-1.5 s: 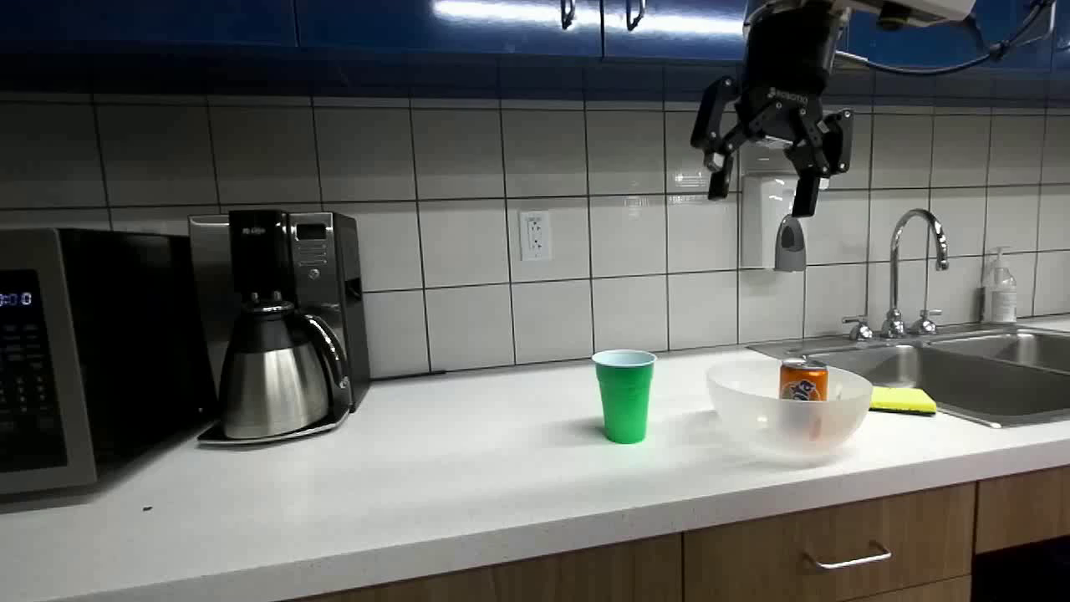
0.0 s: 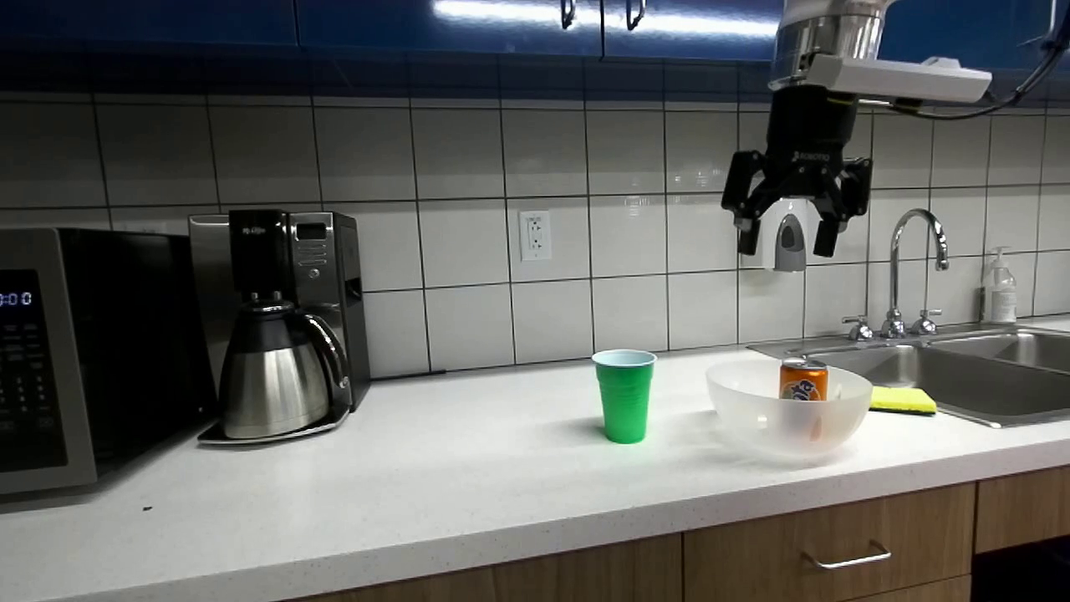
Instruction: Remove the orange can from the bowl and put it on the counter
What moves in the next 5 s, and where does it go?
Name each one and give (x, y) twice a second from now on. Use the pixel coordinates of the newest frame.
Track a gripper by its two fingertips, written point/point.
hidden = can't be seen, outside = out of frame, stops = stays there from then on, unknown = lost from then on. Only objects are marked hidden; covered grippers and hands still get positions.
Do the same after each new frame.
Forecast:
orange soda can: (802, 401) (802, 401) (802, 401) (802, 401) (802, 401) (802, 401) (803, 401) (806, 401) (803, 399) (793, 387) (778, 359)
gripper: (818, 254)/(750, 254) (840, 286)/(773, 289) (847, 324)/(782, 329) (847, 341)/(785, 348) (846, 358)/(786, 367) (838, 370)/(779, 379) (835, 384)/(777, 393) (826, 396)/(783, 403) (820, 395)/(781, 402) (808, 386)/(769, 393) (793, 357)/(757, 363)

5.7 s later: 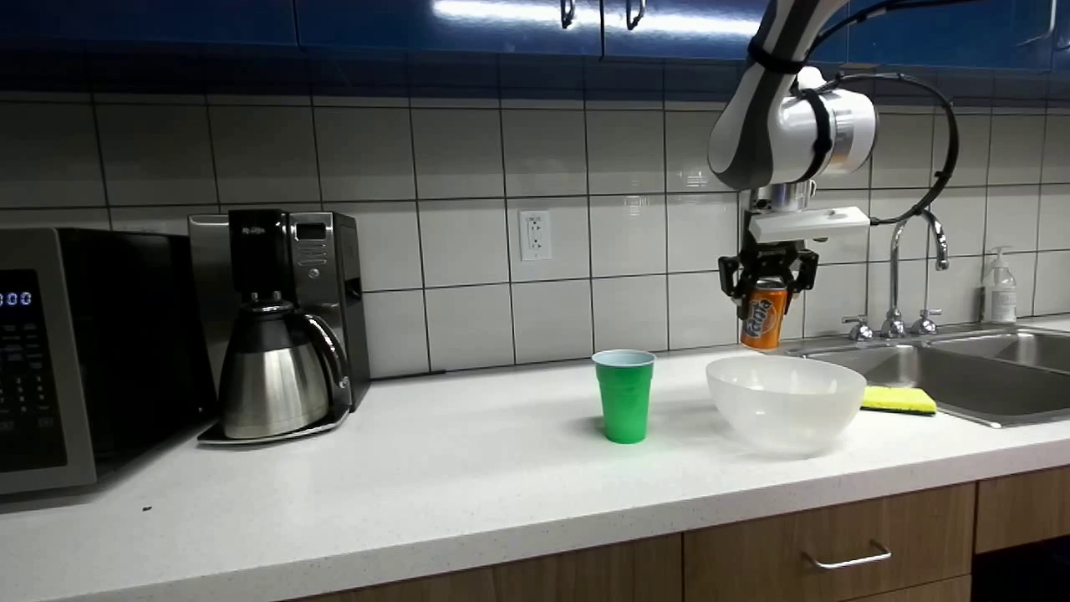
orange soda can: (764, 314) (774, 321) (784, 328) (792, 339) (794, 356) (778, 358) stops
gripper: (780, 314)/(744, 318) (786, 291)/(750, 294) (799, 309)/(764, 311) (814, 341)/(779, 342) (809, 355)/(777, 356) (801, 351)/(762, 352) (800, 345)/(756, 346) (791, 327)/(748, 328) (782, 304)/(739, 305) (777, 286)/(733, 287) (798, 264)/(748, 265)

